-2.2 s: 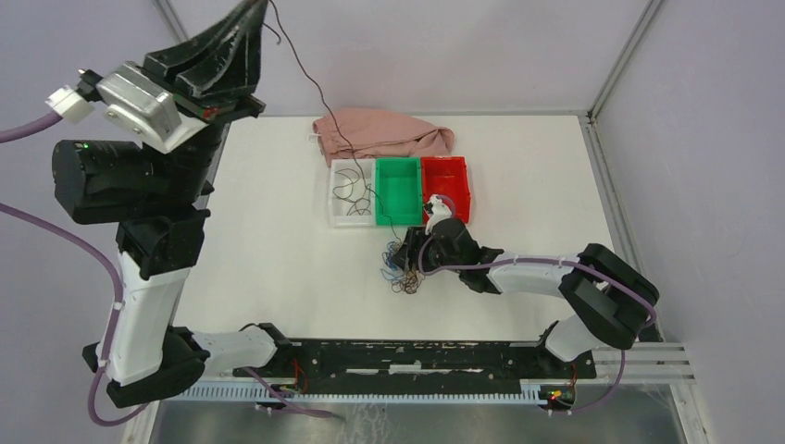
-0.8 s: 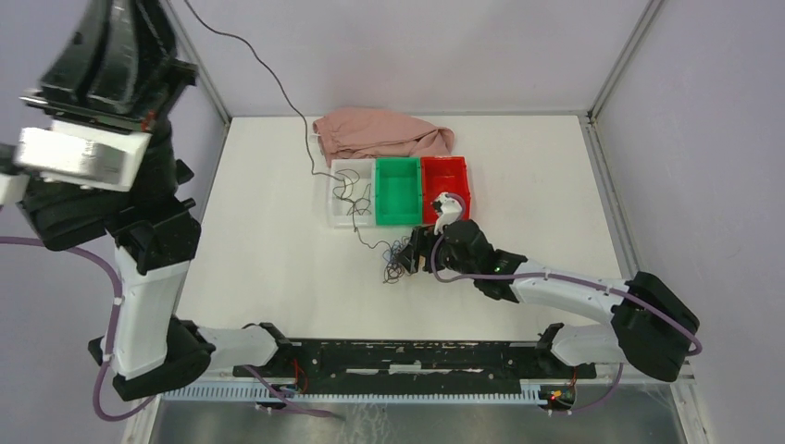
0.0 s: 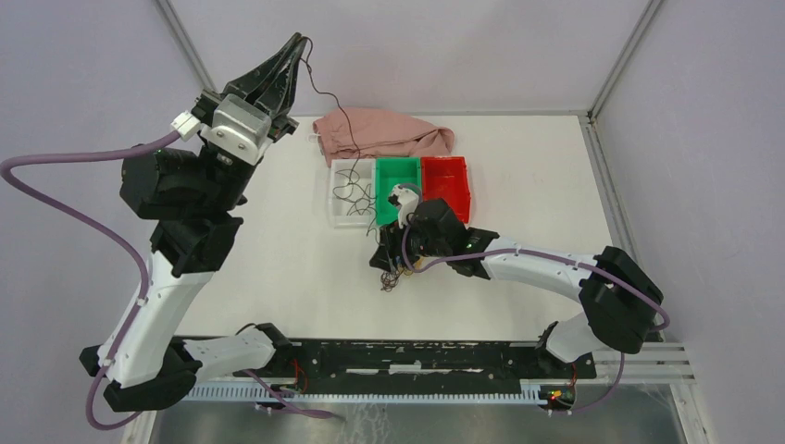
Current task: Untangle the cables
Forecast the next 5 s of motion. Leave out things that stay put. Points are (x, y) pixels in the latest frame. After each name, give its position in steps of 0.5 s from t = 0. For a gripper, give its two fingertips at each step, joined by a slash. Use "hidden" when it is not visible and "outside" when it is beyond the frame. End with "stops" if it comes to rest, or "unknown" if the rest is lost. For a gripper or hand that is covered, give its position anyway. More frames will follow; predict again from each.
dark brown cable: (351, 157) (355, 191) (361, 237) (364, 254) (365, 268) (360, 272) (361, 270) (368, 263) (375, 255) (378, 224) (378, 159)
robot's left gripper: (304, 34)/(304, 34) (310, 97)/(310, 97) (316, 199)/(316, 199) (330, 263)/(334, 285) (354, 267)/(354, 293) (365, 274)/(362, 294) (367, 279)/(367, 279) (368, 237)/(368, 237) (357, 231)/(357, 231) (350, 200)/(350, 200) (342, 132)/(342, 132)
robot's right gripper: (371, 262)/(385, 252) (377, 266)/(390, 255) (385, 261)/(398, 253) (398, 248)/(414, 242) (400, 246)/(416, 242) (417, 237)/(434, 235) (425, 232)/(440, 231) (401, 246)/(420, 240) (370, 255)/(389, 243) (366, 260)/(383, 251) (376, 251)/(393, 242)

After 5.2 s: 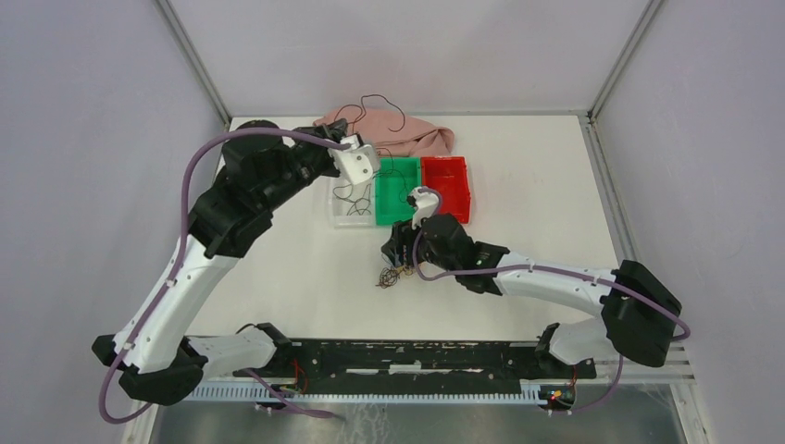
dark brown cable: (378, 132) (371, 142) (365, 152) (356, 144) (349, 139) (355, 163) (355, 181) (354, 192) stops
robot's left gripper: (346, 121)/(346, 121) (351, 111)/(351, 111) (323, 116)/(323, 116) (325, 75)/(325, 75) (333, 103)/(333, 103) (339, 133)/(339, 133) (346, 170)/(346, 170) (345, 191)/(345, 191) (346, 200)/(346, 200) (344, 187)/(355, 201) (355, 173)/(364, 185)
robot's right gripper: (383, 247)/(401, 240) (403, 240)/(420, 235) (411, 239)/(429, 236) (412, 240)/(428, 237) (413, 242)/(429, 239) (415, 240)/(431, 238) (417, 238)/(434, 235) (422, 234)/(438, 232) stops

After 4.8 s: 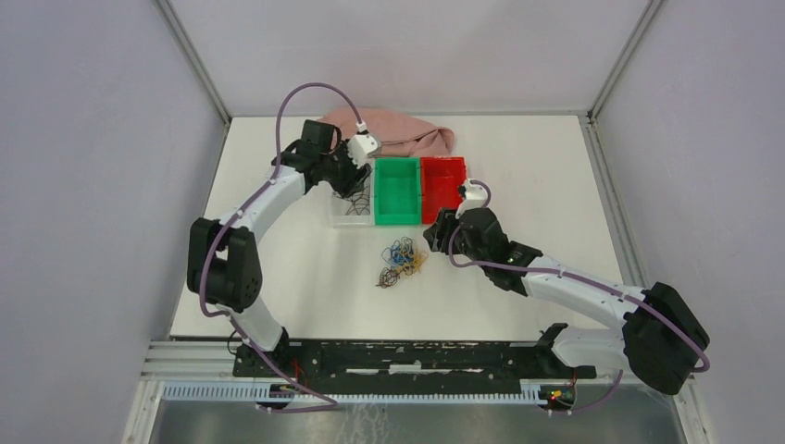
dark brown cable: (392, 271) (392, 271) (392, 271) (395, 272) (397, 272) (400, 270) (404, 265) (409, 260) (406, 256) (396, 252) (390, 250)
yellow cable: (408, 264) (408, 264) (408, 264) (410, 265) (412, 266) (413, 266) (416, 266) (418, 266) (412, 269) (398, 274) (389, 269)
robot's left gripper: (353, 175)/(362, 189) (355, 176)/(358, 180) (352, 187)/(352, 188) (340, 155)/(359, 183) (363, 257)/(371, 285) (381, 269)/(388, 294) (388, 276)/(393, 295) (390, 281)/(390, 281) (389, 248)/(389, 248) (382, 244)/(382, 244) (384, 245)/(384, 245)
robot's right gripper: (425, 232)/(440, 231) (426, 232)/(441, 232) (425, 234)/(441, 233) (409, 248)/(427, 245) (411, 249)/(426, 247) (423, 251)/(436, 251) (428, 240)/(441, 242) (432, 237)/(444, 240) (428, 234)/(447, 235) (412, 239)/(427, 231) (391, 249)/(404, 237)

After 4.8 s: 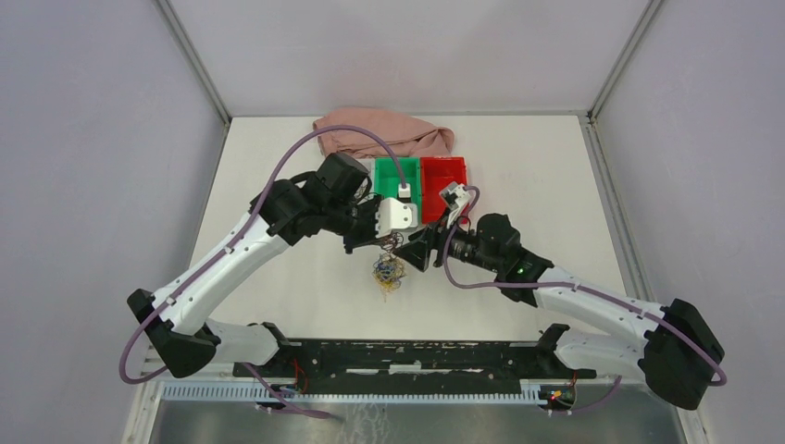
dark brown cable: (390, 250) (390, 249) (390, 250) (390, 251) (391, 252) (392, 254) (390, 258) (382, 265) (381, 260) (379, 255) (384, 249)
blue cable: (388, 270) (392, 264) (393, 270) (394, 277) (392, 265) (393, 266) (391, 276) (384, 291) (381, 288) (378, 285) (386, 266)
yellow cable: (390, 277) (389, 265) (393, 274) (397, 283) (396, 270) (394, 271) (391, 281) (387, 297) (384, 294) (381, 290) (387, 273)
robot's left gripper: (384, 243)/(384, 243) (381, 251)/(381, 251) (379, 247)/(379, 247) (380, 245)/(380, 245) (378, 248)/(378, 248) (371, 240)/(374, 277) (386, 217)/(392, 244) (387, 233)/(389, 243) (391, 203)/(391, 203) (388, 198)/(388, 198) (388, 207)/(388, 207)
robot's right gripper: (395, 250)/(408, 238) (399, 233)/(409, 227) (408, 240)/(419, 232) (393, 250)/(398, 245) (401, 245)/(401, 245) (402, 238)/(402, 238) (394, 243)/(394, 243) (389, 248)/(389, 248) (390, 235)/(402, 225) (392, 241)/(405, 230) (392, 235)/(406, 223)

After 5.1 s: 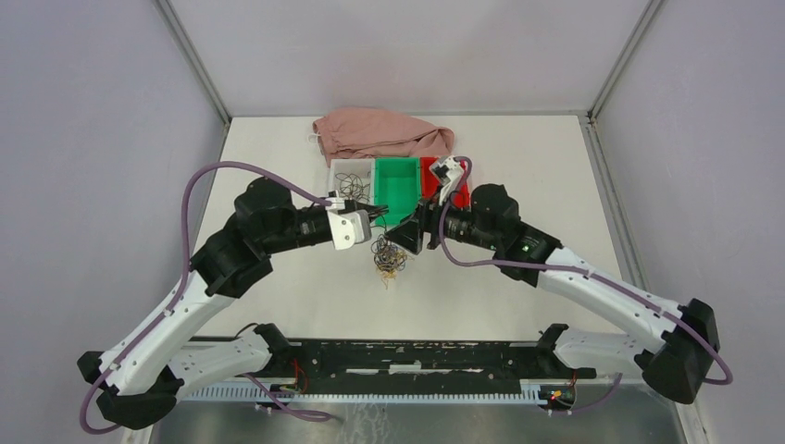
dark brown cable: (386, 248) (372, 264) (375, 243) (378, 223) (380, 191) (352, 168) (339, 159) (330, 146) (323, 161) (328, 151) (342, 156)
blue cable: (390, 259) (368, 290) (387, 257) (402, 279) (407, 288) stops
yellow cable: (390, 267) (372, 297) (392, 264) (406, 288) (411, 298) stops
robot's left gripper: (389, 209)/(389, 209) (392, 211)/(392, 211) (392, 184)/(392, 184) (382, 161)/(382, 161) (364, 94)/(364, 94) (327, 23)/(327, 23) (335, 64)/(335, 64) (327, 84)/(327, 84) (329, 88)/(329, 88) (319, 64)/(319, 64) (333, 64)/(333, 64)
robot's right gripper: (386, 235)/(400, 223) (362, 243)/(374, 232) (359, 243)/(367, 237) (375, 260)/(384, 256) (381, 265)/(394, 259) (389, 270)/(401, 265) (394, 257)/(412, 250) (403, 252)/(424, 246) (407, 250)/(428, 244) stops

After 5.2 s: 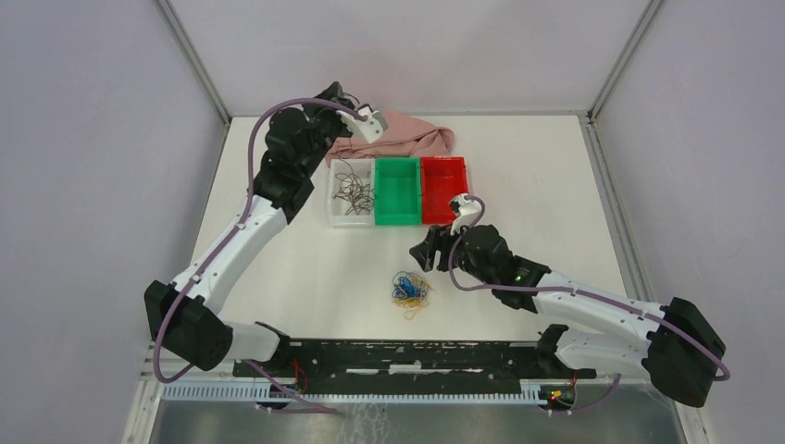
dark brown cable: (347, 162) (352, 164) (352, 175) (354, 190) stops
blue cable: (407, 288) (407, 288) (407, 288) (407, 288) (407, 288) (407, 288) (407, 288) (407, 288) (407, 288) (406, 287) (399, 275)
yellow cable: (412, 297) (412, 297) (412, 297) (412, 297) (412, 297) (412, 297) (412, 297) (412, 297) (412, 297) (411, 294) (406, 278)
robot's left gripper: (339, 84)/(339, 84) (338, 84)/(338, 84) (344, 119)/(344, 119) (351, 170)/(351, 170) (350, 185)/(350, 185) (348, 172)/(358, 188) (350, 157)/(362, 178) (389, 252)/(392, 271) (400, 262)/(403, 274) (400, 272)/(400, 272) (398, 249)/(398, 249)
robot's right gripper: (411, 249)/(432, 243) (413, 249)/(434, 243) (417, 248)/(437, 243) (422, 242)/(441, 239) (427, 238)/(445, 236) (428, 240)/(445, 238) (429, 246)/(446, 243) (432, 251)/(449, 249) (438, 251)/(454, 249) (440, 250)/(454, 249) (423, 252)/(444, 250)

